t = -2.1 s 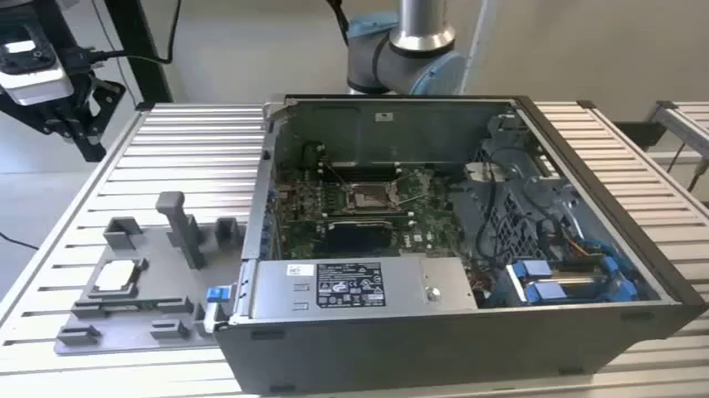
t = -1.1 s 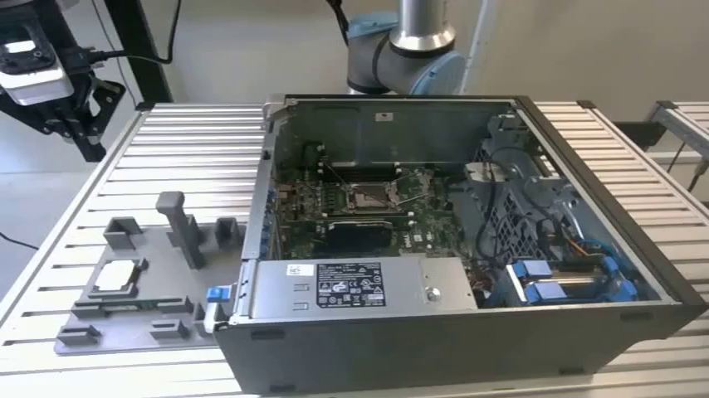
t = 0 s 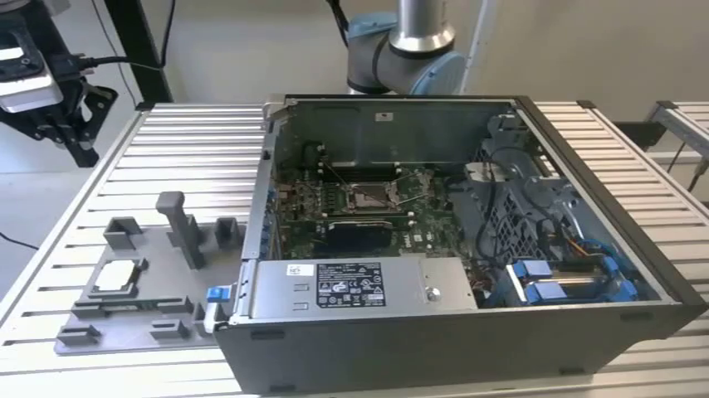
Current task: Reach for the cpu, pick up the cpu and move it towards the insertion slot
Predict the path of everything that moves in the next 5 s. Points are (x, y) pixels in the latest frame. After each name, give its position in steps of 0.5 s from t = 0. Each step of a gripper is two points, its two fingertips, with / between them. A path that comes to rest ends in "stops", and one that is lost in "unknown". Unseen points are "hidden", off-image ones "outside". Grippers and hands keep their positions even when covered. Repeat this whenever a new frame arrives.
gripper: (86, 156)/(86, 156) (76, 159)/(76, 159) (74, 159)/(74, 159) (81, 157)/(65, 157) (108, 151)/(28, 150) (108, 151)/(27, 150) (108, 151)/(27, 150) (108, 153)/(28, 152) (110, 159)/(31, 158) (112, 165)/(34, 165) (114, 170)/(37, 170)

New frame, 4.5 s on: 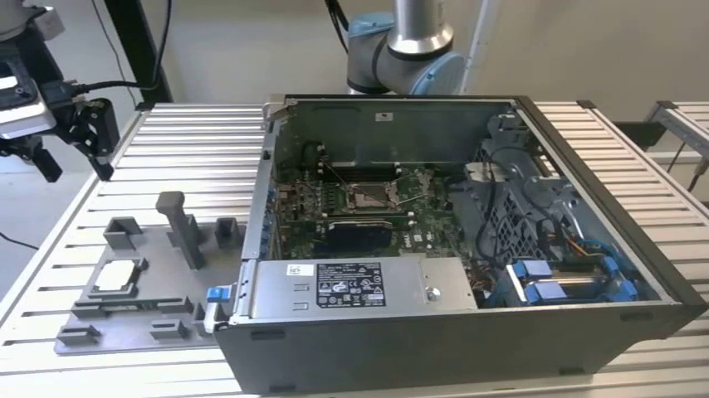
gripper: (112, 165)/(34, 165) (114, 170)/(37, 170) (116, 176)/(40, 177) (118, 181)/(42, 181) (119, 183)/(44, 183) (121, 188)/(47, 188) (123, 193)/(50, 193) (125, 199)/(53, 200) (126, 205)/(54, 206) (127, 210)/(56, 211) (128, 216)/(57, 217)

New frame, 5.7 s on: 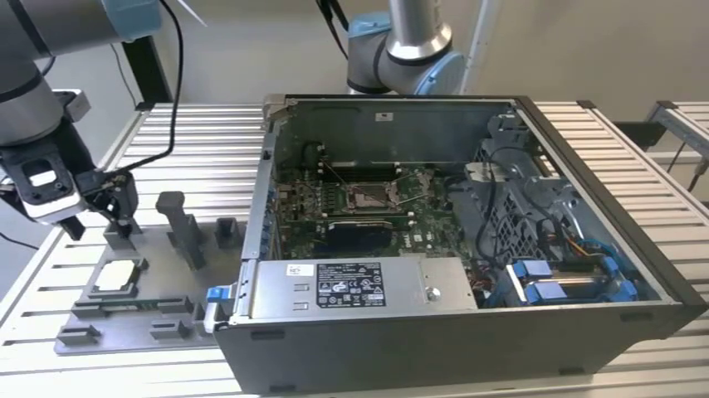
gripper: (129, 224)/(58, 225) (129, 231)/(59, 232) (131, 238)/(61, 239) (132, 243)/(64, 244) (133, 247)/(66, 249) (135, 251)/(68, 253) (134, 254)/(68, 256) (135, 257)/(68, 260) (135, 259)/(68, 262) stops

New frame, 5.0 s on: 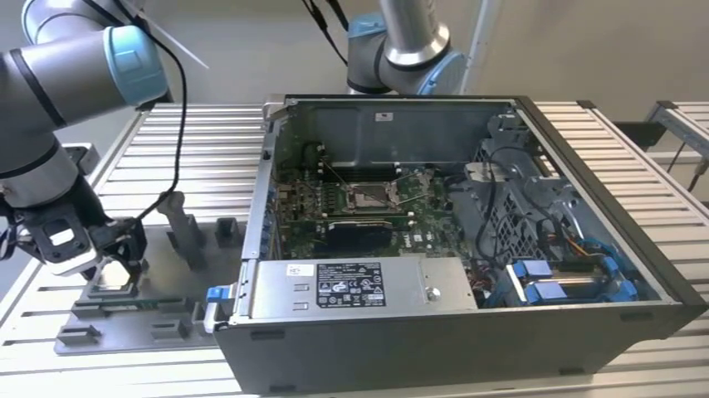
gripper: (135, 262)/(69, 266) (136, 264)/(70, 267) (136, 264)/(71, 268) (137, 265)/(71, 269) (137, 265)/(71, 269) (108, 272)/(108, 272) (108, 272)/(108, 272) (108, 272)/(108, 272) (107, 270)/(107, 270) (105, 267)/(105, 267) (103, 263)/(103, 263)

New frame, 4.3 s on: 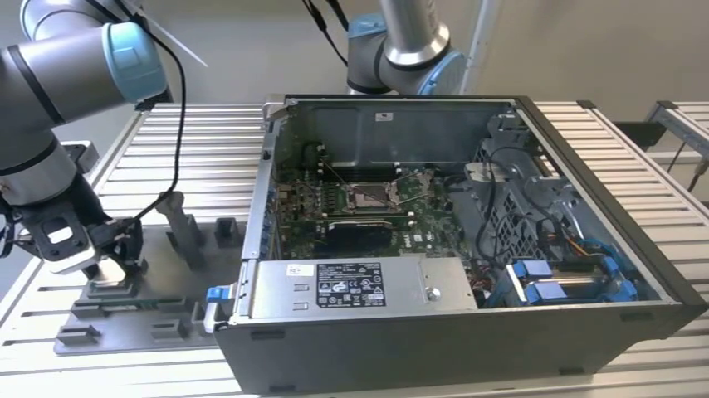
square silver CPU: (111, 270) (108, 266) (105, 263) (102, 259) (100, 257) (99, 255) (97, 253) (96, 251) (94, 248) (92, 245) (89, 241)
gripper: (106, 268)/(106, 268) (103, 265)/(103, 265) (101, 261)/(101, 261) (99, 258)/(99, 258) (97, 256)/(97, 256) (96, 254)/(96, 254) (95, 252)/(95, 252) (94, 250)/(94, 250) (92, 247)/(92, 247) (90, 244)/(90, 244) (87, 241)/(87, 241)

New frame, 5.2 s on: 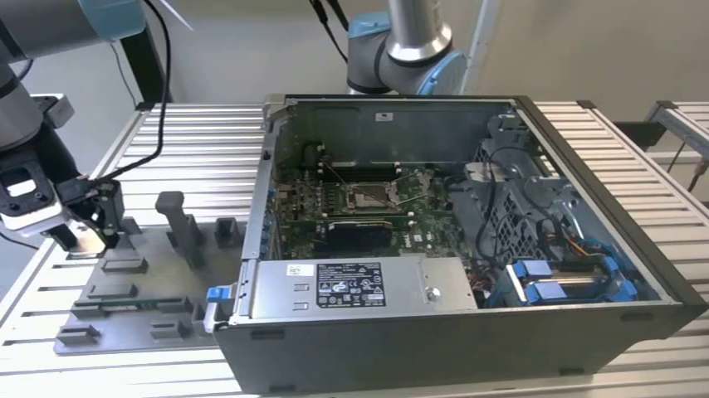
square silver CPU: (87, 240) (85, 238) (82, 234) (78, 229) (73, 224) (69, 219) (64, 213) (59, 206) (51, 196) (43, 187) (36, 178)
gripper: (87, 240)/(87, 240) (85, 237)/(85, 237) (82, 233)/(82, 233) (78, 226)/(78, 226) (74, 221)/(74, 221) (70, 215)/(70, 215) (66, 209)/(66, 209) (62, 203)/(62, 203) (57, 196)/(57, 196) (50, 186)/(50, 186) (43, 175)/(43, 175)

